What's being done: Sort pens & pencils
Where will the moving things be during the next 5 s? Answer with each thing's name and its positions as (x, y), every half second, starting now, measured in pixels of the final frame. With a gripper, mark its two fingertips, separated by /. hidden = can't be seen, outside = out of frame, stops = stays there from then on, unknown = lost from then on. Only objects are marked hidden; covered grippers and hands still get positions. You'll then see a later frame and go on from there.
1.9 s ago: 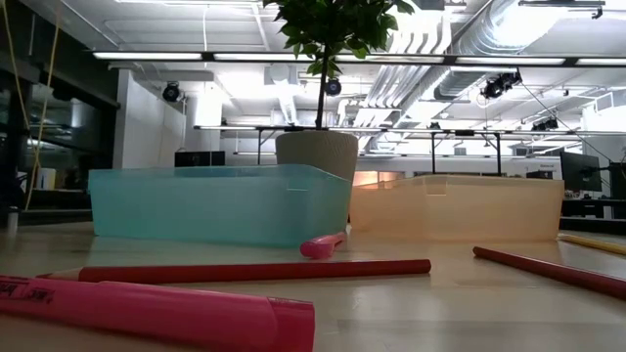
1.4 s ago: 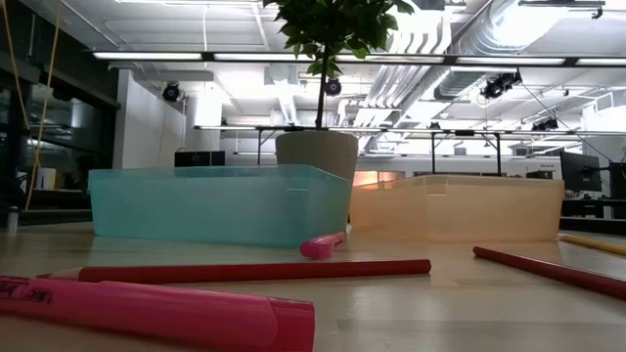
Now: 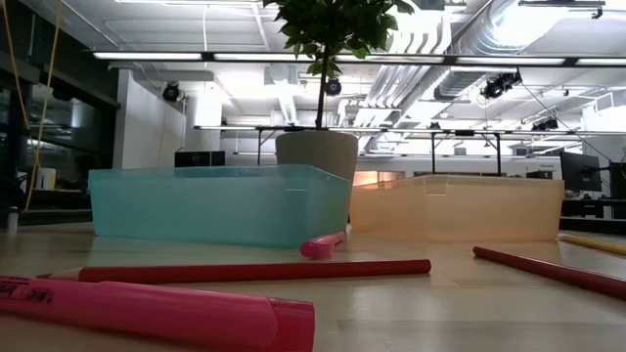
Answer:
dark pen: hidden hidden hidden (444, 55) (453, 103) (455, 156) (442, 170) (424, 190) (404, 217) (396, 231) (396, 231)
robot's right gripper: outside outside outside (420, 7)/(419, 10) (419, 80)/(419, 82) (424, 134)/(424, 136) (409, 150)/(410, 152) (406, 155)/(407, 159) (405, 155)/(407, 159) (401, 94)/(402, 100) (426, 17)/(425, 26)

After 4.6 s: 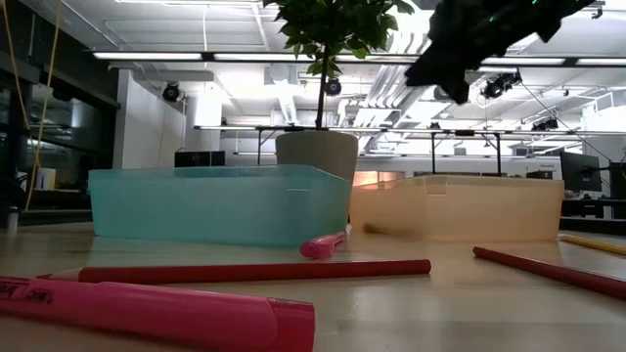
robot's left gripper: outside outside outside outside outside outside (170, 90)/(117, 46) (167, 155)/(118, 133) (169, 198)/(124, 190) (160, 254)/(114, 260) (162, 255)/(121, 264)
robot's right gripper: (405, 75)/(406, 82) (432, 1)/(430, 11) outside outside outside outside outside stops

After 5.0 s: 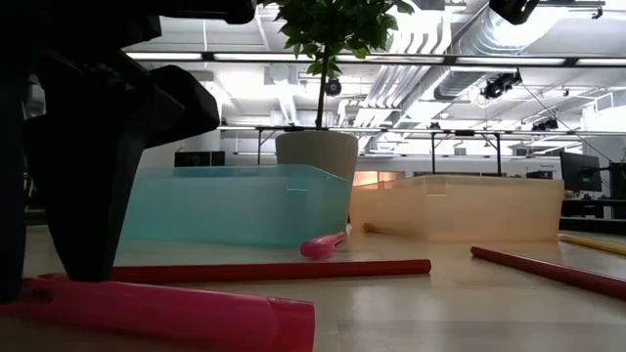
pink highlighter: (122, 309) (122, 309) (156, 291) (186, 286) (250, 172) (328, 19) hidden hidden hidden hidden hidden
robot's left gripper: (162, 255)/(121, 264) (154, 265)/(113, 277) (146, 267)/(143, 268) (170, 263)/(164, 264) (224, 179)/(219, 178) (300, 47)/(299, 45) outside outside outside outside outside

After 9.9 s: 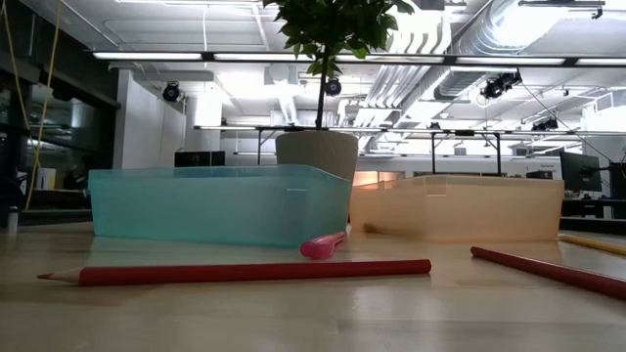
orange plastic bin: (457, 208) (457, 208) (457, 208) (457, 208) (457, 208) (458, 208) (463, 208) (466, 208) stops
potted plant: (323, 115) (323, 115) (323, 115) (323, 115) (323, 115) (324, 116) (330, 116) (334, 117) stops
robot's left gripper: outside outside outside (262, 27)/(254, 22) (266, 116)/(258, 115) (269, 160)/(261, 161) (279, 183)/(270, 186) (287, 188)/(277, 191) (279, 218)/(269, 221) (294, 201)/(285, 205) (294, 207)/(286, 211)

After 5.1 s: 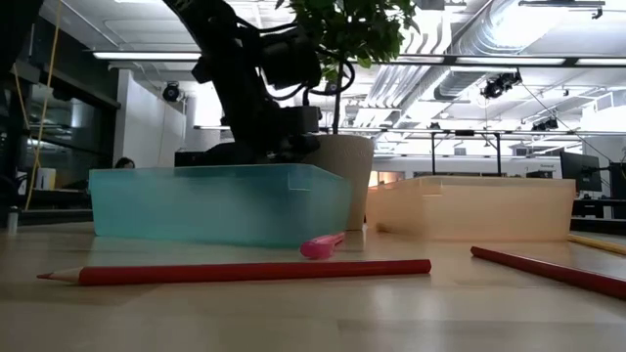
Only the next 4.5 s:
pink highlighter: hidden hidden hidden hidden hidden hidden (285, 74) (287, 29) hidden hidden
robot's left gripper: (295, 206)/(287, 211) (291, 209)/(283, 212) (291, 220)/(283, 223) (280, 223)/(277, 224) (282, 213)/(280, 213) (294, 172)/(292, 172) (292, 108)/(290, 108) (289, 32)/(287, 30) outside outside

